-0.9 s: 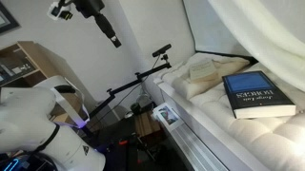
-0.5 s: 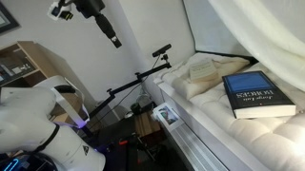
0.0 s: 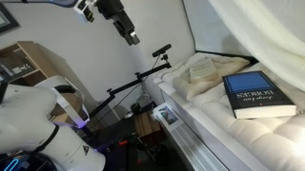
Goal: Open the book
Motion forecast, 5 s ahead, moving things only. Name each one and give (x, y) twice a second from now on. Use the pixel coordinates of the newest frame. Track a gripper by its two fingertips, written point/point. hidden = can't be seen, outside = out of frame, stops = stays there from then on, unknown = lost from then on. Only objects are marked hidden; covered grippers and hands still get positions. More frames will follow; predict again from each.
gripper: (137, 43)/(132, 44) (163, 31)/(154, 41) (175, 35)/(163, 44) (187, 35)/(174, 49) (216, 57)/(197, 71) (224, 62)/(203, 75) (225, 67)/(204, 78) (233, 76)/(210, 86) (239, 78)/(217, 89) (243, 81)/(222, 92) (245, 82)/(230, 90)

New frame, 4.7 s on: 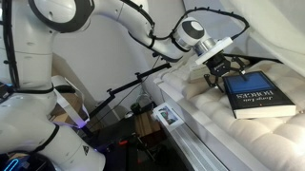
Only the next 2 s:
black and blue Borges book: (257, 95) (264, 94) (269, 93) (270, 92) (264, 91)
gripper: (245, 81)/(224, 92) (245, 82)/(233, 89) (246, 76)/(240, 81) (246, 60)/(245, 61) (246, 45)/(246, 46)

